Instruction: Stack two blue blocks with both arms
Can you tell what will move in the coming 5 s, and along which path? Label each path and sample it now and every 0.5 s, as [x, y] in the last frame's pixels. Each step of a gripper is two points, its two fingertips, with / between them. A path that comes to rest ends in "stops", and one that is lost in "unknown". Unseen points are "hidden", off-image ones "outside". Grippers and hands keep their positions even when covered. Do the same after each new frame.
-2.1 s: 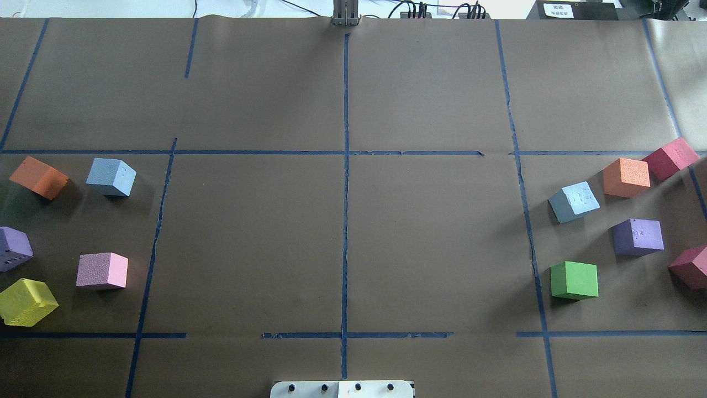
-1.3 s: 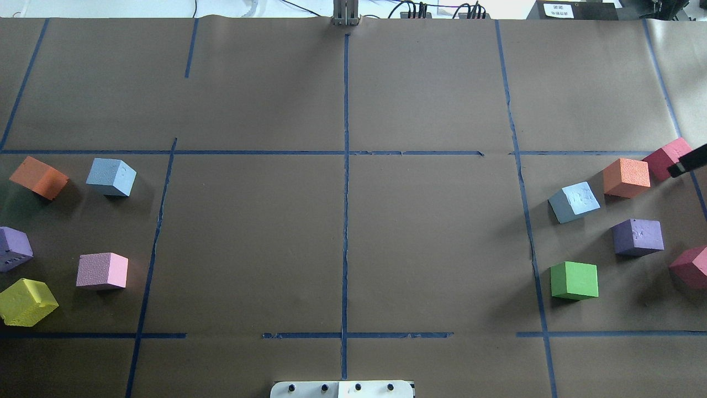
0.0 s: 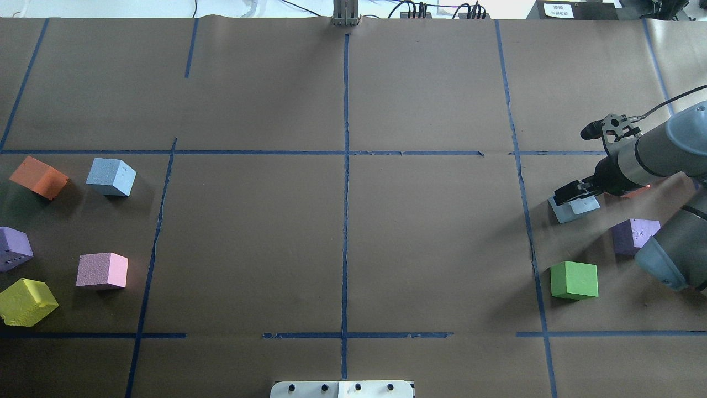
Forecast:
light blue block: [573, 202] [570, 202] [496, 194] [384, 188] [341, 207] stops
robot's left gripper: outside outside outside outside outside outside outside outside outside outside/[25, 157] [49, 168]/[91, 169]
robot's right gripper: [556, 202]/[590, 193] [557, 207]/[578, 201] [491, 179]/[512, 177] [369, 180]/[392, 181] [330, 204]/[353, 207] [324, 203]/[358, 206] [361, 146]/[403, 148] [522, 93]/[561, 89] outside outside outside

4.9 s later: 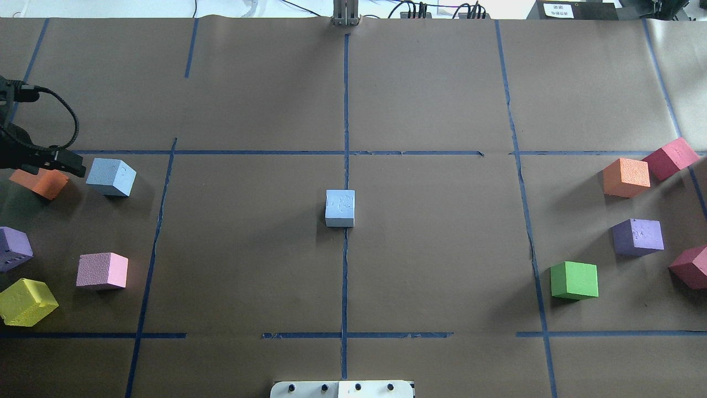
light blue block: [110, 177] [110, 177] [116, 179] [117, 179] [157, 166] [219, 163] [325, 188] [330, 191] [335, 194] stops
robot's left gripper: [41, 168]/[84, 171] [83, 164]/[123, 165] [94, 177]/[133, 179] [102, 178]/[139, 181] [138, 164]/[162, 166] [236, 162]/[261, 165] [316, 190]/[342, 191] [326, 204]/[351, 205] [312, 190]/[355, 194] [259, 154]/[303, 160] [113, 127]/[155, 142]

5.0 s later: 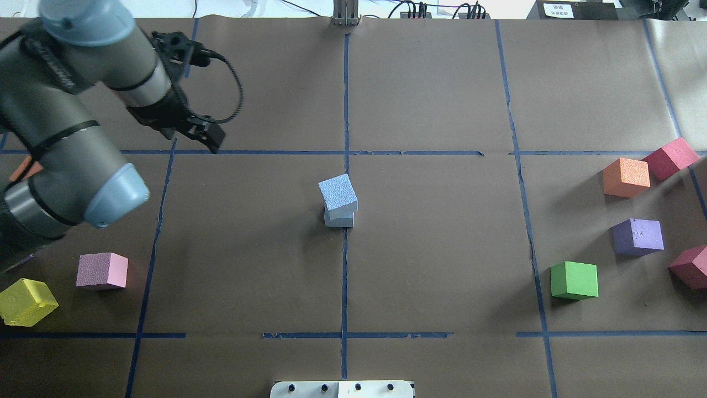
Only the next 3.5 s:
robot's left gripper: [96, 126]/[138, 140] outside outside outside outside stops

